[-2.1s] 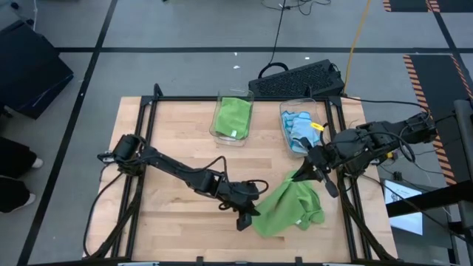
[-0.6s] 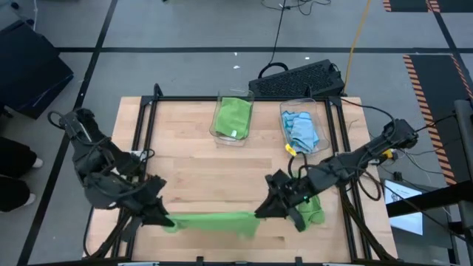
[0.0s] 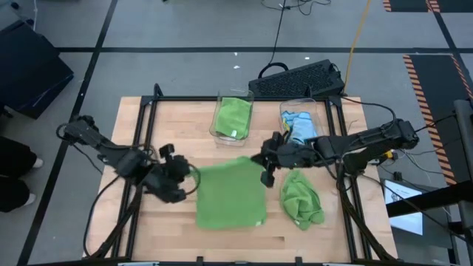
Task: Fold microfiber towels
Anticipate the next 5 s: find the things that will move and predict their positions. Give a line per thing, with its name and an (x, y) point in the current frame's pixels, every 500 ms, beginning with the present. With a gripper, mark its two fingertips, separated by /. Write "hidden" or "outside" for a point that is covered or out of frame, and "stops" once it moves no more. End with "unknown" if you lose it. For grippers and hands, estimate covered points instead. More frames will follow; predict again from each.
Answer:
green microfiber towel: (231, 195) (231, 185) (232, 188) (233, 190) (233, 192) (232, 192) (232, 192) (233, 193) (232, 195) (230, 198) (229, 199)
robot's left gripper: (190, 173)/(190, 173) (194, 164)/(194, 164) (201, 180)/(201, 181) (202, 191)/(202, 191) (203, 193)/(203, 193) (201, 196)/(202, 201) (196, 201)/(199, 207) (222, 206)/(223, 208) (217, 217)/(217, 218) (205, 180)/(207, 184) (196, 175)/(202, 183)
robot's right gripper: (251, 160)/(251, 160) (252, 154)/(252, 154) (259, 175)/(259, 175) (263, 184)/(263, 184) (265, 190)/(265, 190) (266, 196)/(268, 192) (263, 194)/(266, 191) (254, 181)/(255, 176) (251, 189)/(251, 187) (251, 183)/(251, 182) (252, 183)/(252, 182)

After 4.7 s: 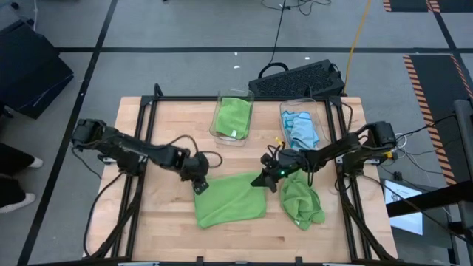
green microfiber towel: (230, 199) (229, 199) (229, 199) (229, 200) (228, 201) (228, 201) (228, 201) (228, 201) (228, 202) (226, 196) (229, 151)
robot's left gripper: (199, 175)/(204, 183) (194, 178)/(199, 185) (194, 186)/(198, 193) (193, 193)/(193, 195) (194, 193)/(194, 193) (194, 191)/(194, 194) (194, 186)/(195, 196) (192, 186)/(193, 195) (194, 191)/(194, 192) (193, 184)/(193, 184) (200, 155)/(200, 155)
robot's right gripper: (250, 185)/(251, 184) (252, 182)/(252, 182) (250, 178)/(250, 178) (246, 173)/(247, 173) (253, 177)/(253, 170) (253, 177)/(252, 169) (253, 178)/(252, 170) (250, 179)/(249, 172) (250, 178)/(250, 176) (250, 174)/(250, 174) (254, 148)/(254, 148)

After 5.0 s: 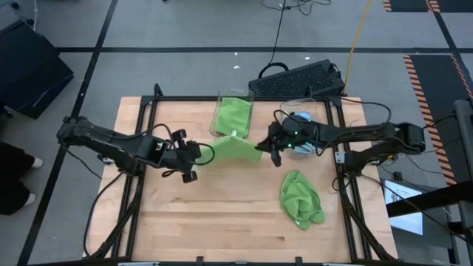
green microfiber towel: (229, 151) (231, 186) (232, 200) (229, 208) (229, 211) (230, 211) (233, 209) (231, 198) (228, 194) (227, 193) (225, 194)
robot's left gripper: (200, 155)/(200, 155) (196, 192)/(196, 193) (199, 221)/(199, 221) (195, 223)/(195, 228) (178, 235)/(183, 244) (208, 234)/(209, 235) (204, 210)/(204, 212) (205, 189)/(205, 190) (193, 171)/(196, 175) (231, 198)/(231, 199) (232, 219)/(232, 219)
robot's right gripper: (254, 148)/(254, 148) (265, 186)/(265, 186) (268, 210)/(268, 210) (270, 215)/(269, 211) (263, 214)/(263, 209) (247, 201)/(247, 201) (252, 209)/(252, 209) (250, 211)/(250, 211) (242, 183)/(248, 183) (254, 180)/(260, 177) (260, 165)/(265, 162)

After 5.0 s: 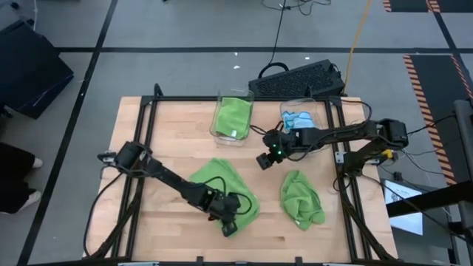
green microfiber towel: (225, 194) (214, 206) (214, 206) (214, 206) (214, 206) (214, 206) (214, 206) (218, 201) (222, 192) (225, 196) (226, 203)
robot's left gripper: (232, 219)/(232, 219) (208, 232)/(208, 232) (193, 197)/(193, 198) (178, 178)/(181, 180) (177, 175)/(187, 175) (185, 175)/(194, 174) (189, 176)/(197, 176) (195, 173)/(195, 173) (204, 166)/(204, 166) (199, 189)/(199, 189) (204, 205)/(204, 205)
robot's right gripper: (260, 165)/(265, 162) (252, 162)/(258, 161) (233, 176)/(242, 175) (229, 174)/(239, 172) (224, 174)/(233, 174) (226, 176)/(232, 176) (227, 176)/(230, 175) (230, 170)/(230, 170) (231, 157)/(231, 157) (238, 176)/(238, 176) (246, 194)/(246, 194)

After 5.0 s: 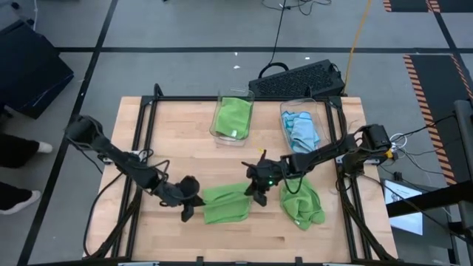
green microfiber towel: (226, 203) (225, 204) (224, 205) (224, 205) (224, 205) (224, 205) (224, 205) (225, 207) (228, 207) (231, 201) (231, 192)
robot's left gripper: (204, 205)/(204, 205) (205, 208)/(205, 209) (206, 212)/(207, 221) (209, 204)/(210, 209) (202, 233)/(202, 234) (213, 200)/(214, 202) (210, 181)/(212, 191) (208, 192)/(209, 201) (208, 204)/(208, 204) (217, 190)/(217, 190) (219, 187)/(219, 187)
robot's right gripper: (246, 194)/(246, 194) (247, 200)/(247, 198) (247, 202)/(248, 196) (241, 198)/(242, 194) (239, 198)/(239, 195) (243, 201)/(244, 199) (258, 203)/(258, 200) (256, 199)/(257, 196) (249, 187)/(250, 184) (236, 174)/(240, 167) (229, 184)/(228, 174)

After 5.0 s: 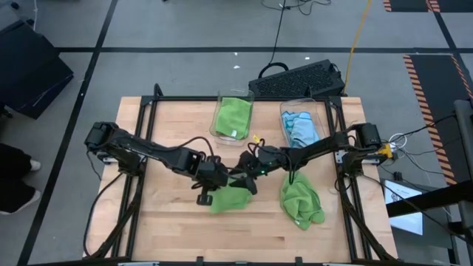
green microfiber towel: (231, 192) (231, 191) (230, 189) (233, 185) (239, 178) (242, 173) (242, 172) (239, 160) (234, 141) (229, 121) (228, 117)
robot's left gripper: (219, 187)/(219, 187) (220, 185)/(220, 185) (220, 179)/(220, 180) (211, 161)/(215, 172) (225, 154)/(230, 166) (235, 151)/(236, 163) (244, 162)/(243, 172) (240, 171)/(240, 175) (220, 161)/(220, 161) (220, 123)/(219, 123) (227, 113)/(227, 113)
robot's right gripper: (229, 184)/(228, 174) (228, 188)/(226, 177) (228, 185)/(228, 185) (231, 179)/(231, 179) (239, 174)/(239, 174) (244, 168)/(244, 168) (244, 168)/(244, 168) (244, 167)/(244, 167) (249, 163)/(249, 155) (262, 159)/(264, 153) (268, 165)/(268, 163)

